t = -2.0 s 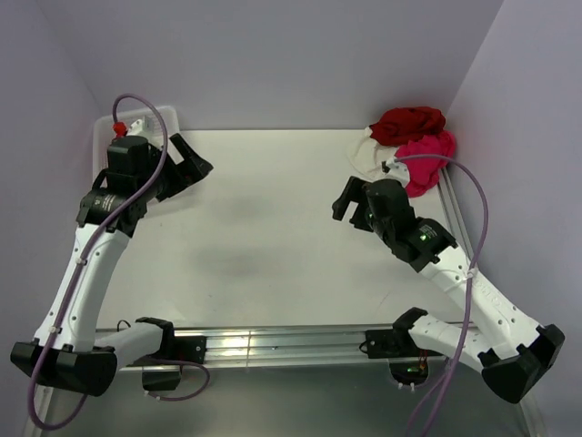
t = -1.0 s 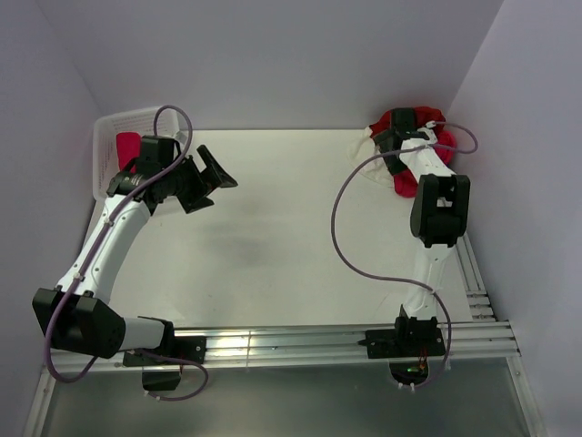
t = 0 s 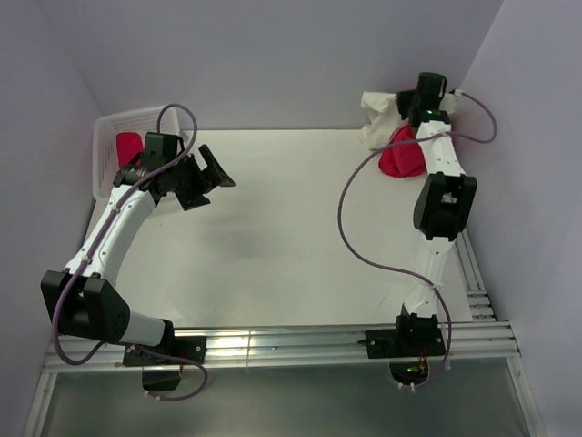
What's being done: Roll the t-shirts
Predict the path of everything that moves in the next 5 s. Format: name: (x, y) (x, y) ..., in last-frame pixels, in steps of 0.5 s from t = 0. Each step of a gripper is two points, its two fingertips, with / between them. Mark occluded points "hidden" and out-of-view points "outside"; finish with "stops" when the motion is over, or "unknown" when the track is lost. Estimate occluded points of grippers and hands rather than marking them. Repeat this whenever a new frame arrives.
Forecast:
white t-shirt: (387, 122) (412, 83) (340, 134) (298, 198) (272, 243) (255, 272) (255, 272) (255, 272) (255, 272) (255, 272) (278, 264)
crumpled pink t-shirt: (411, 152) (436, 159) (424, 199) (423, 202) (422, 201) (422, 194) (423, 176) (425, 167) stops
robot's left gripper: (210, 201)/(233, 183) (214, 195)/(235, 177) (211, 192)/(233, 174) (205, 190)/(226, 170) (220, 208)/(242, 189) (217, 213)/(241, 197) (209, 214)/(233, 197) (214, 217)/(237, 200) (209, 226)/(230, 205) (230, 278)/(252, 257) (244, 253)/(271, 238)
robot's right gripper: (398, 96)/(398, 96) (445, 16)/(445, 16) (382, 40)/(382, 40) (365, 174)/(379, 191) (414, 241)/(415, 242) (418, 192)/(418, 192) (407, 133)/(408, 144) (373, 106)/(384, 124) (308, 275)/(329, 276) (308, 270)/(314, 270) (366, 226)/(366, 226)

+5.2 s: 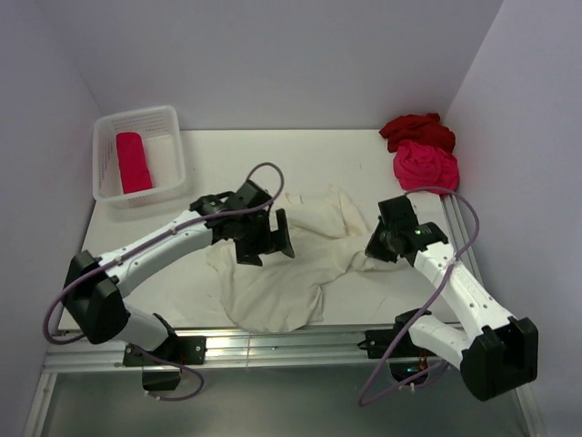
white t-shirt: (287, 261) (294, 249) (300, 235) (304, 227) stops
robot's left gripper: (262, 263)/(292, 254) (260, 308)/(277, 309) (273, 249)/(273, 249) (243, 223)/(263, 221) (265, 279)/(285, 278) (272, 265)/(290, 264) (275, 266)/(283, 266) (278, 262)/(278, 262) (273, 263)/(273, 263) stops
robot's right gripper: (368, 253)/(368, 253) (369, 257)/(369, 257) (370, 253)/(370, 253) (362, 199)/(370, 202) (366, 210)/(376, 215) (373, 214)/(382, 220) (380, 212)/(388, 219) (398, 240)/(409, 250) (392, 257)/(398, 268) (396, 251)/(399, 264) (394, 246)/(395, 250)

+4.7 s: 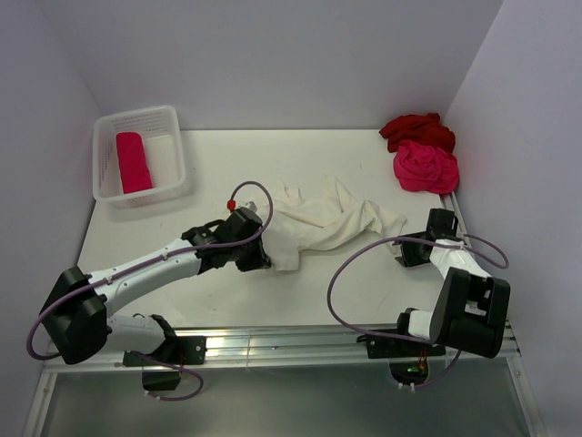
white t-shirt: (304, 227) (304, 227) (303, 227) (293, 221) (281, 201) (292, 248) (289, 257) (282, 233) (281, 229) stops
robot's left gripper: (269, 264)/(269, 264) (271, 259)/(271, 259) (266, 216)/(266, 216) (225, 179)/(225, 179) (183, 162)/(183, 162) (81, 138)/(81, 138) (228, 140)/(228, 140) (238, 137)/(238, 137) (219, 132)/(233, 115) (226, 148)/(246, 133) (218, 253)/(242, 237)
robot's right gripper: (395, 246)/(398, 258) (396, 248)/(396, 248) (418, 220)/(418, 220) (413, 191)/(413, 191) (442, 135)/(442, 135) (552, 236)/(552, 236) (419, 160)/(419, 160) (385, 149)/(385, 149) (377, 105)/(379, 123) (389, 162)/(398, 174) (382, 247)/(393, 258)

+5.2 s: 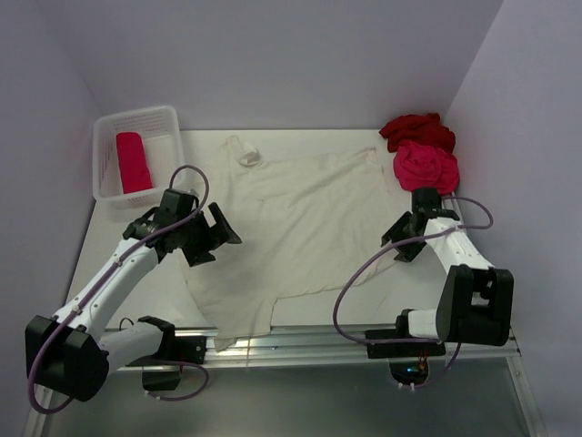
white t-shirt: (281, 229) (281, 229) (281, 229) (281, 229) (282, 218) (284, 210) stops
robot's left gripper: (215, 257)/(239, 240) (206, 260)/(230, 242) (206, 267)/(230, 250) (208, 262)/(232, 245) (214, 231)/(238, 215) (212, 232)/(237, 217) (210, 302)/(233, 286) (219, 313)/(227, 295) (212, 313)/(214, 295) (213, 308)/(213, 297) (217, 297)/(217, 297)
robot's right gripper: (383, 246)/(395, 257) (385, 240)/(395, 250) (393, 238)/(393, 238) (397, 238)/(397, 238) (409, 225)/(409, 225) (403, 246)/(403, 246) (402, 243)/(402, 243) (404, 240)/(404, 240) (404, 239)/(404, 239) stops

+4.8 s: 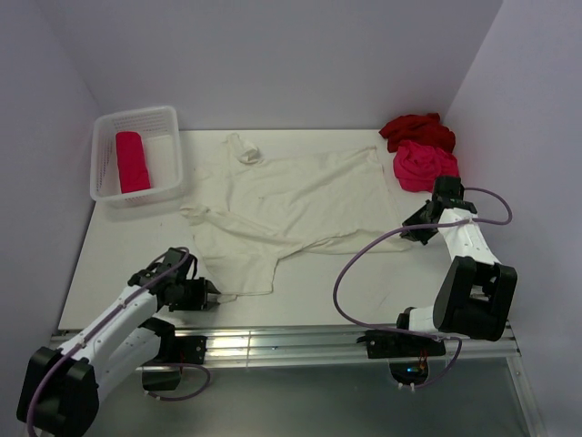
robot's left gripper: (217, 303)/(218, 294) (209, 275)/(209, 275) (208, 242)/(208, 242) (218, 224)/(218, 224) (217, 215)/(217, 215) (206, 238)/(206, 238) (207, 250)/(207, 250) (219, 241)/(219, 241) (210, 228)/(210, 228) (211, 210)/(211, 210) (215, 196)/(215, 196)
robot's right gripper: (403, 235)/(403, 235) (402, 234)/(402, 234) (402, 234)/(402, 234) (401, 234)/(401, 234) (404, 227)/(404, 227) (399, 259)/(399, 259) (401, 260)/(401, 260) (403, 245)/(403, 245) (406, 233)/(406, 233) (405, 228)/(405, 228) (404, 224)/(404, 224)

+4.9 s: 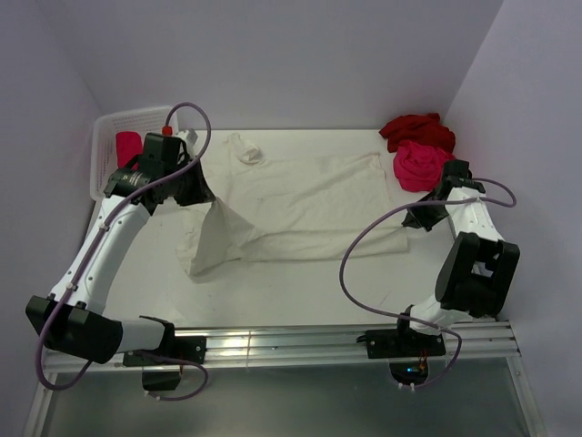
robot's left gripper: (214, 197)/(214, 197) (218, 194)/(218, 194) (221, 191)/(221, 191) (225, 187)/(225, 187) (231, 176)/(231, 176) (236, 174)/(236, 174) (232, 173)/(243, 172) (210, 194)/(238, 188) (193, 253)/(220, 239) (190, 266)/(215, 249) (198, 272)/(211, 261)
robot's right gripper: (404, 225)/(404, 225) (404, 220)/(404, 220) (402, 214)/(402, 214) (398, 209)/(404, 218) (393, 217)/(402, 228) (387, 219)/(396, 229) (384, 241)/(393, 251) (395, 241)/(402, 252) (401, 247)/(401, 247) (415, 253)/(415, 253) (414, 256)/(414, 256)

